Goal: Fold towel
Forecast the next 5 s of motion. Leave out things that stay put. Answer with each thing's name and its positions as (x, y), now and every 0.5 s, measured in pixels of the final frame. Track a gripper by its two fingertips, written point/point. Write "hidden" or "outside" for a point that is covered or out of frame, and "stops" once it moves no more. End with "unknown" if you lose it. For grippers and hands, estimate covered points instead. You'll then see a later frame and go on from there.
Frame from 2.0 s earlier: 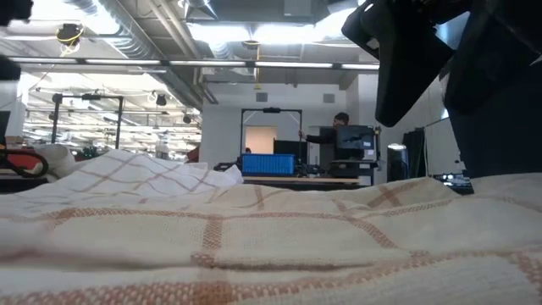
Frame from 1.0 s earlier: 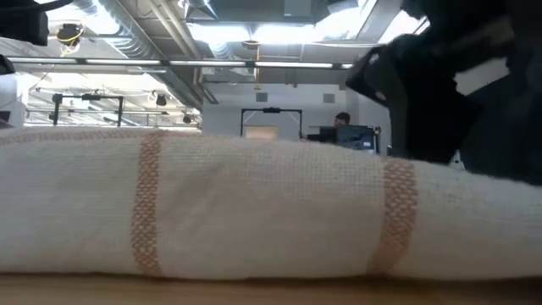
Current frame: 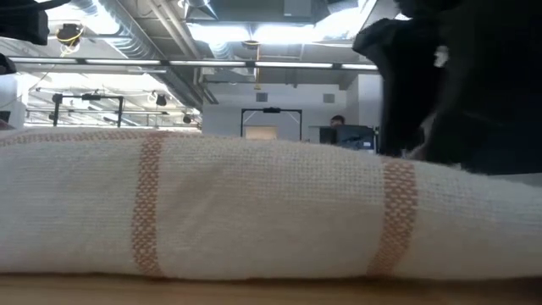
white towel with orange checks: (263, 208) (263, 209) (273, 187) (265, 172) (242, 172) (221, 177) (211, 180) (208, 175) (218, 175) (209, 179) (202, 183)
robot's left gripper: outside outside outside (53, 59)/(53, 59) (93, 76)/(93, 76) (74, 121)/(74, 121) (99, 98)/(99, 98) (112, 120)/(113, 120) (123, 117)/(123, 117) (120, 121)/(120, 122) (131, 120)/(134, 123)
robot's right gripper: (436, 183)/(395, 166) (427, 195)/(398, 178) (401, 123)/(400, 123) (353, 70)/(353, 70) (359, 115)/(359, 115) (361, 139)/(361, 139) (353, 141)/(353, 141) (351, 167)/(351, 167) (356, 148)/(356, 148) (345, 169)/(345, 169) (342, 166)/(343, 165)

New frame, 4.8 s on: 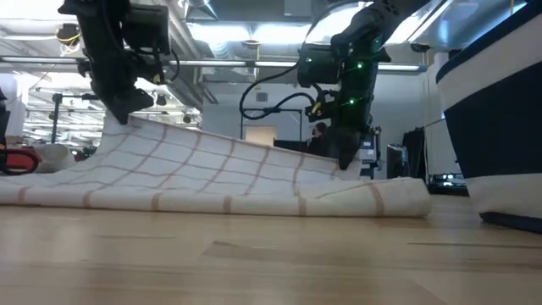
white towel with orange checks: (203, 180) (201, 186) (199, 190) (212, 193) (265, 209) (271, 215) stops
navy and white striped basket: (529, 119) (529, 119) (529, 119) (529, 118) (529, 117) (527, 116) (527, 116) (527, 116) (521, 85) (470, 42) (448, 78)
robot's left gripper: (125, 122)/(125, 122) (128, 115)/(134, 122) (93, 133)/(95, 132) outside outside (56, 98)/(52, 84) (113, 132)/(115, 127) (107, 130)/(108, 124) (113, 127)/(114, 122) (116, 125)/(117, 119) (117, 125)/(117, 118)
robot's right gripper: (344, 167)/(344, 167) (340, 161)/(345, 156) (307, 146)/(305, 147) (335, 214)/(326, 209) (440, 231)/(395, 226) (350, 136)/(327, 141) (421, 4)/(396, 25) outside/(507, 101) (531, 77)/(527, 79) (438, 36)/(438, 36) (408, 75)/(408, 75)

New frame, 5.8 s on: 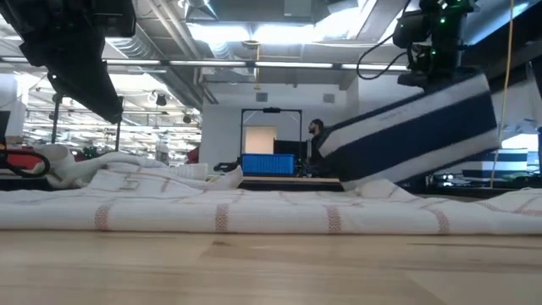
white towel with orange checks: (273, 209) (273, 209) (273, 209) (271, 215) (269, 222) (267, 226) (270, 246) (271, 243) (272, 232) (267, 234) (263, 236)
navy and white striped basket: (413, 136) (416, 145) (419, 154) (419, 157) (417, 157) (419, 156) (429, 153) (427, 154) (420, 158) (424, 159) (428, 160)
robot's left gripper: (121, 121)/(122, 113) (125, 117)/(125, 108) (69, 171)/(60, 163) outside outside outside outside outside outside outside outside
robot's right gripper: (436, 115)/(441, 114) (415, 87)/(426, 89) (414, 67)/(404, 83) (393, 150)/(394, 144) (435, 113)/(418, 126) outside/(495, 230) outside (445, 147)/(433, 141) (391, 150)/(389, 142) (396, 147)/(388, 147) (506, 222)/(468, 216)

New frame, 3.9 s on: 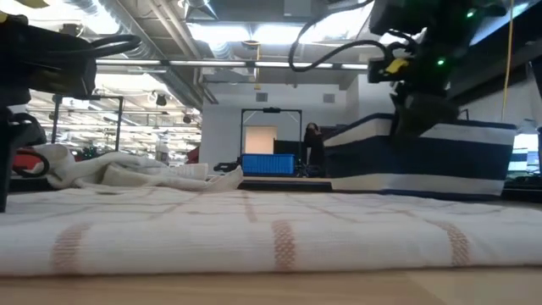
white towel with orange checks: (273, 231) (268, 233) (263, 236) (266, 241) (271, 248) (271, 248) (271, 248) (271, 248) (271, 244) (271, 234) (268, 191)
robot's left gripper: outside outside outside (17, 191)/(0, 188) (64, 166)/(38, 160) (54, 211)/(6, 220) (41, 225)/outside (39, 226)/outside (13, 230)/outside (23, 229)/(22, 229) (48, 103)/(48, 103)
robot's right gripper: (394, 150)/(391, 141) (388, 151)/(384, 146) (476, 189)/(443, 188) outside outside/(536, 145) outside/(492, 154) outside/(492, 170) outside/(530, 234) outside outside (483, 119)/(483, 119)

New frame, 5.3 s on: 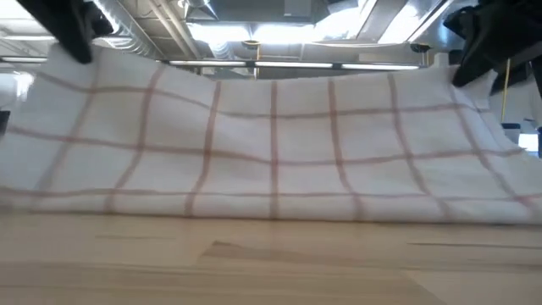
white towel with orange checks: (263, 148) (267, 132) (269, 155) (271, 188) (271, 210) stops
robot's left gripper: (91, 63)/(91, 63) (147, 54)/(147, 54) (39, 112)/(38, 112) outside outside (59, 198)/(50, 203) (117, 142)/(111, 138) (293, 96)/(294, 86) (405, 148)/(416, 144) (401, 184)/(411, 184) (399, 203)/(409, 206)
robot's right gripper: (456, 87)/(456, 87) (401, 74)/(401, 74) (502, 141)/(502, 141) outside outside (501, 220)/(476, 215) (485, 170)/(464, 172) (522, 145)/(516, 163) (524, 179)/outside (511, 209)/(539, 237) (492, 212)/(506, 227)

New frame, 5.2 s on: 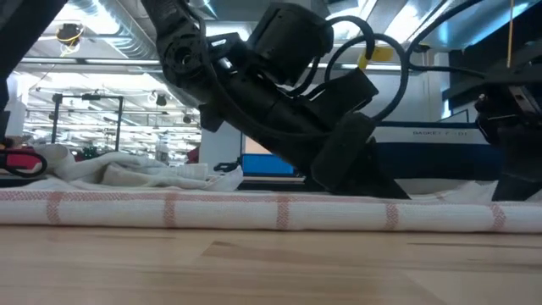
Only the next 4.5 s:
white towel with orange checks: (274, 209) (282, 203) (290, 197) (290, 190) (261, 184) (237, 176) (237, 176) (210, 164) (193, 162) (180, 162)
robot's left gripper: (400, 211)/(410, 215) (399, 213)/(409, 217) (374, 167)/(381, 167) (314, 212)/(321, 216) (323, 208)/(330, 212) (267, 135)/(269, 130) (165, 214)/(162, 216) (206, 192)/(207, 192) (25, 147)/(5, 137) (8, 225)/outside
robot's right gripper: (493, 216)/(496, 220) (449, 153)/(450, 156) (415, 131)/(416, 133) (400, 120)/(401, 122) (337, 80)/(337, 83) (323, 56)/(323, 59) (310, 70)/(310, 73) (209, 36)/(211, 40) (203, 27)/(204, 31) (156, 35)/(158, 39)

